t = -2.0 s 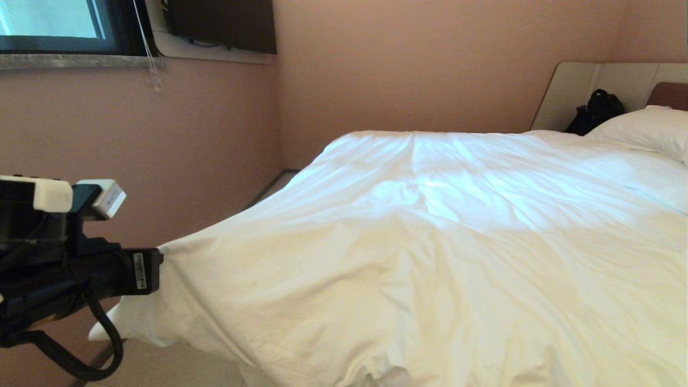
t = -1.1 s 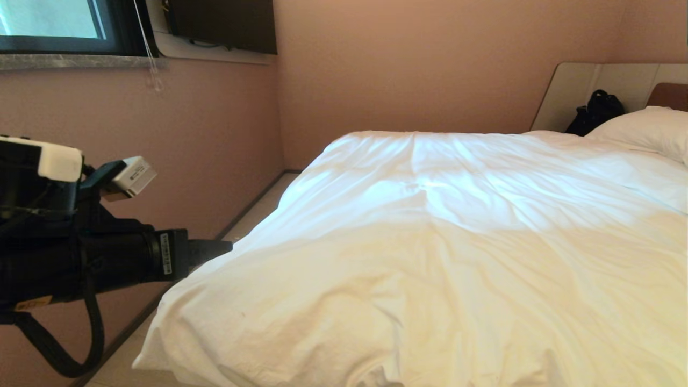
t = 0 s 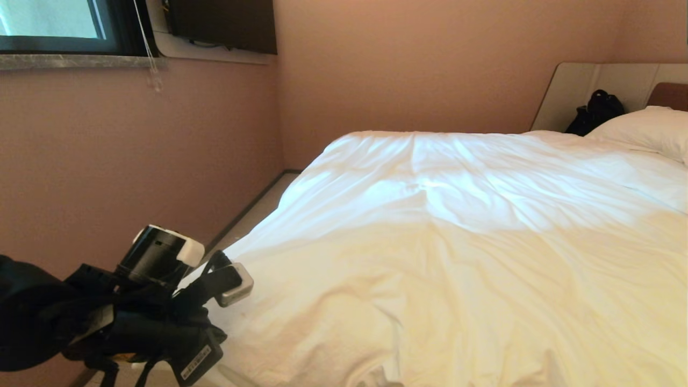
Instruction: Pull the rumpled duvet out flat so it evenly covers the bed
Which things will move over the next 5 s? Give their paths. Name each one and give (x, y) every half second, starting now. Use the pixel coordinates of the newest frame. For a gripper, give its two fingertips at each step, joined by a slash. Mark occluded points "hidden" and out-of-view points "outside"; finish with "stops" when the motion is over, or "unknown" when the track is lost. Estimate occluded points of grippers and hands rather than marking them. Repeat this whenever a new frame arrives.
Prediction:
robot's left gripper: (220, 333)/(221, 335) (249, 356)/(249, 358) (250, 359)/outside (261, 342)/outside (274, 329)/(295, 379) (275, 338)/(293, 383) (284, 355)/(285, 357) (277, 352)/(278, 354) (243, 344)/(244, 346) (246, 334)/(247, 336) (254, 335)/(268, 370)

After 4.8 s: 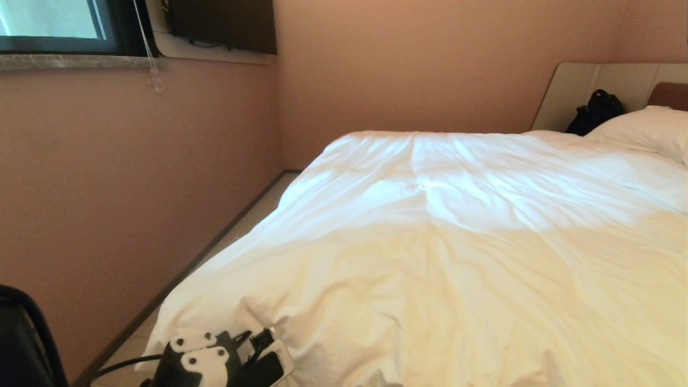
robot's left gripper: (246, 332)/(258, 355) (263, 334)/(280, 378) (269, 330)/(288, 379) (265, 329)/(285, 376) (268, 341)/(279, 365) (257, 359)/(258, 360) (257, 337)/(257, 338) (268, 312)/(269, 313) (242, 261)/(243, 262) (195, 277)/(197, 278) (192, 364)/(193, 366)

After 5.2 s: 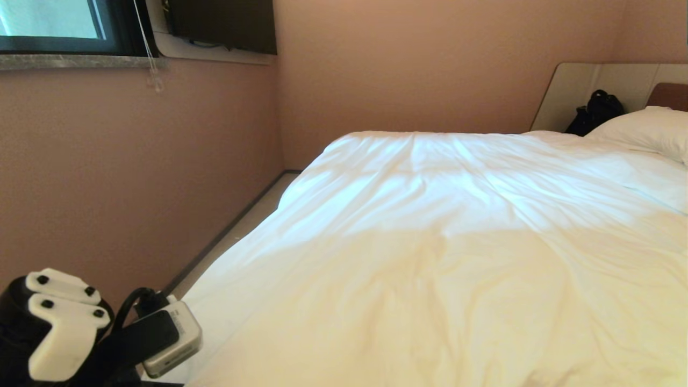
robot's left gripper: (187, 386)/outside outside (156, 356)/outside (66, 306)/(139, 293) (117, 300)/(155, 285) (147, 321)/(148, 320) (136, 352)/(138, 350) (147, 356)/(176, 328) (159, 350)/(199, 315) (182, 339)/(226, 305) (187, 335)/(233, 304)

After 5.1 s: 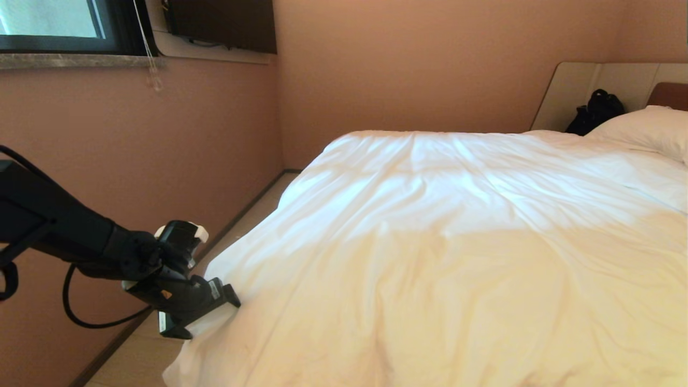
robot's left gripper: (190, 334)/(236, 304) (202, 332)/(248, 303) (202, 332)/(249, 306) (201, 334)/(249, 308) (199, 334)/(247, 308) (199, 333)/(247, 308) (201, 333)/(246, 309) (223, 322)/(225, 320) (223, 321)/(225, 321) (224, 320)/(225, 319) (231, 311)/(232, 310)

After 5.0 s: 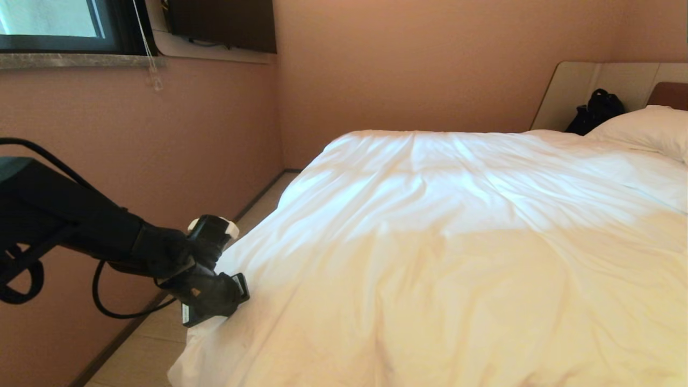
robot's left gripper: (231, 311)/(232, 310) (245, 268)/(246, 267) (271, 228)/(272, 228) (297, 229)/(298, 228) (261, 253)/(263, 253) (214, 281)/(215, 280) (208, 297)/(209, 297) (196, 292)/(197, 291) (183, 299)/(185, 298) (182, 315)/(184, 315) (177, 322)/(178, 322)

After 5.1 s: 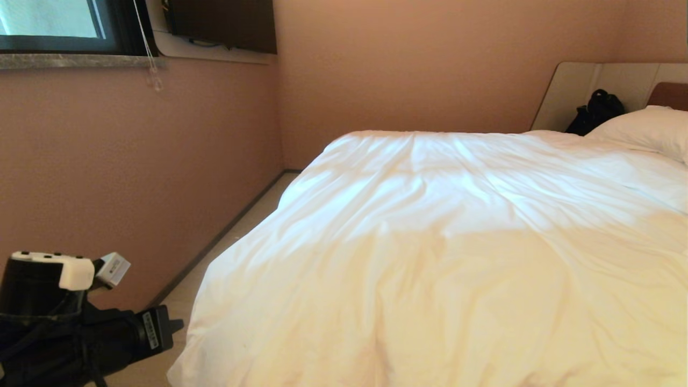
robot's left gripper: (177, 323)/(178, 323) (179, 325)/(181, 324) (206, 314)/(209, 313) (190, 328)/(221, 325) (194, 321)/(233, 327) (205, 330)/(244, 348) (209, 329)/(246, 354) (225, 322)/(258, 348) (230, 320)/(261, 345) (239, 326)/(251, 335) (243, 328)/(245, 329)

